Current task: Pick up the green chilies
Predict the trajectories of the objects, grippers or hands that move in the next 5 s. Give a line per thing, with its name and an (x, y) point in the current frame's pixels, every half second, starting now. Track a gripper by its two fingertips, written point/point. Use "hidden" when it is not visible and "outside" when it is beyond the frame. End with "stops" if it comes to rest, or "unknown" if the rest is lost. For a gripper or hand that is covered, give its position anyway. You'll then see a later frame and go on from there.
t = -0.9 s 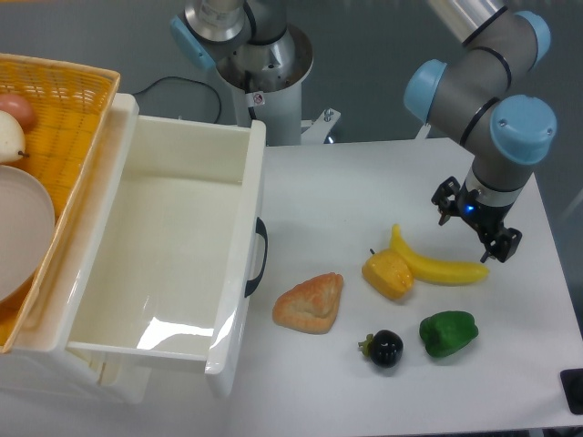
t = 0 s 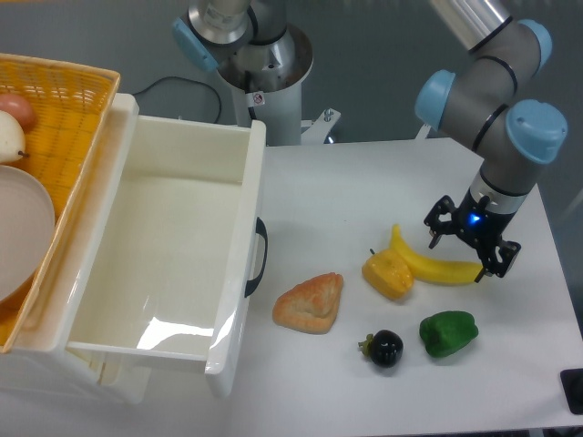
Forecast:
green bell pepper: (448, 333) (448, 333) (448, 333) (448, 333) (447, 335) (446, 336) (446, 336) (446, 337) (446, 337) (445, 332) (445, 305)
gripper: (476, 277)/(433, 246) (489, 301)/(445, 269) (499, 327)/(459, 290) (494, 348)/(456, 309) (485, 353)/(448, 314) (490, 349)/(452, 310) (486, 350)/(449, 312) (471, 354)/(436, 315) (466, 346)/(439, 316) (464, 341)/(437, 319) (466, 304)/(437, 284)

